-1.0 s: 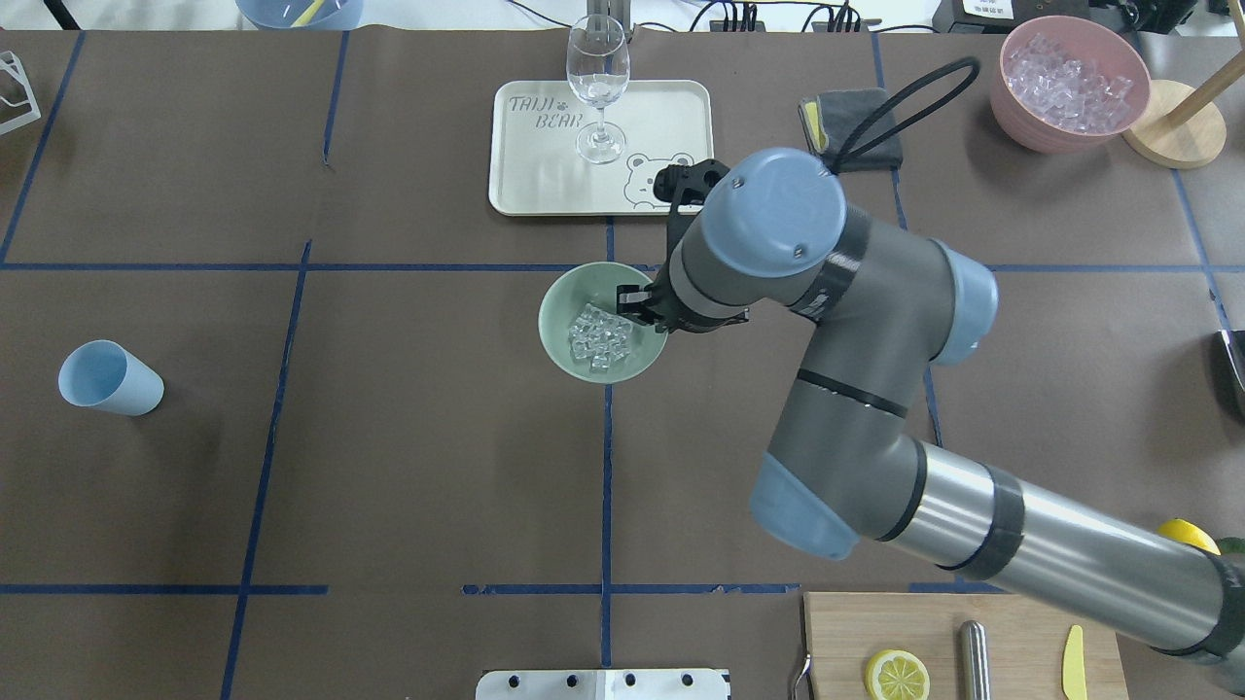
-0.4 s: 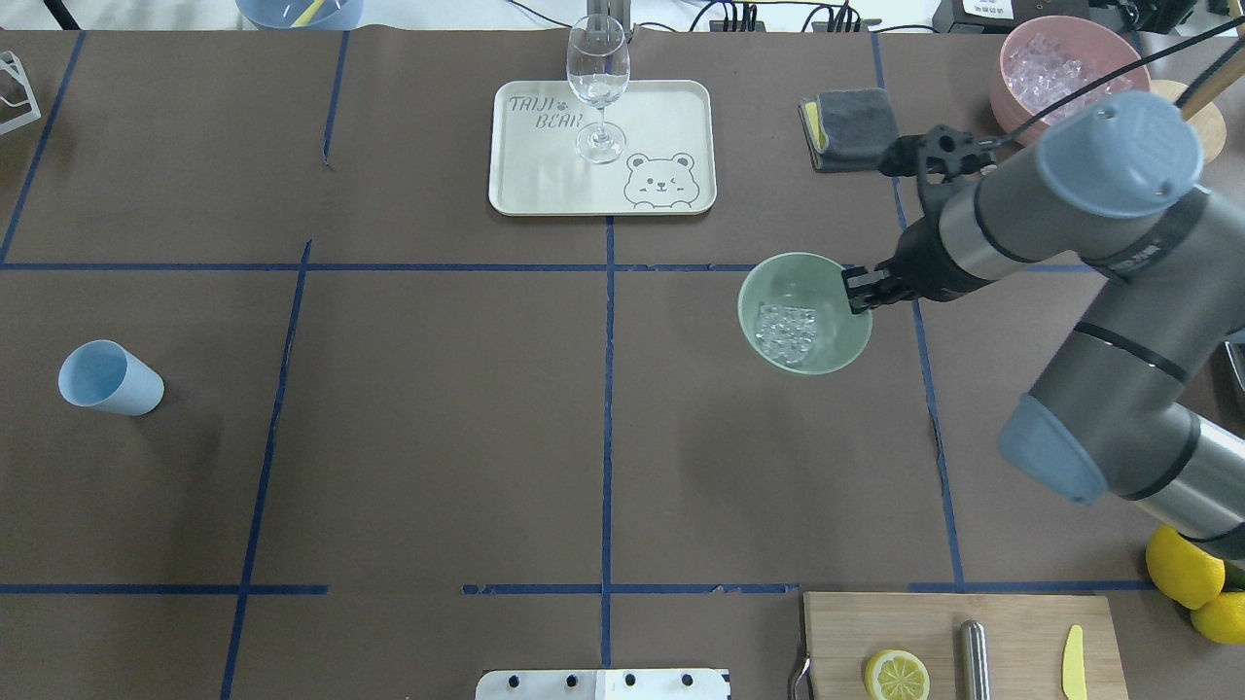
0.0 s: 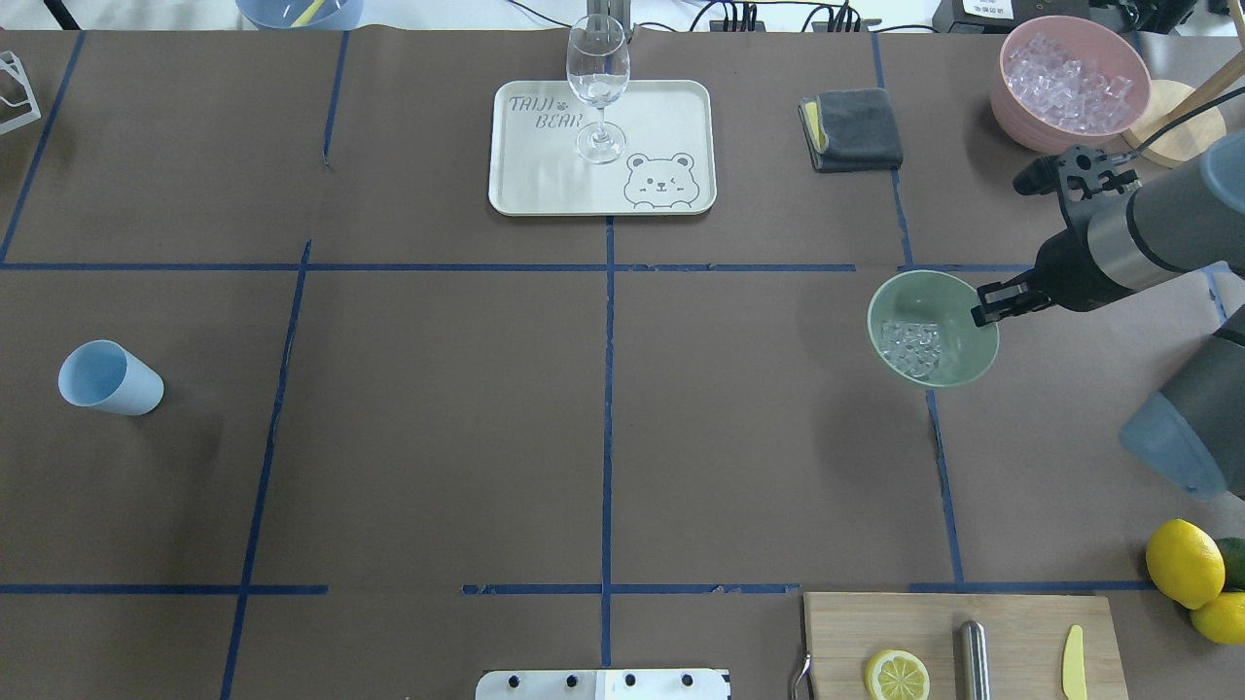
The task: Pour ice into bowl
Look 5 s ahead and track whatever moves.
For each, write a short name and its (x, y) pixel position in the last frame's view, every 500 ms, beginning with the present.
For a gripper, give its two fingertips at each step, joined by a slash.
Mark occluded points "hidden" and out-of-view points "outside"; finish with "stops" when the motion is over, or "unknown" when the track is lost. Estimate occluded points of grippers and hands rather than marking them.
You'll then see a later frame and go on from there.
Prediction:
green bowl with ice cubes: (932, 329) (1001, 348) (1041, 363) (1057, 370) stops
robot's right gripper: (972, 317)/(975, 317) (1037, 337)/(1040, 336) (1086, 358)/(1088, 357) (1095, 354)/(1115, 350) (1141, 326)/(1198, 315) outside outside outside outside stops

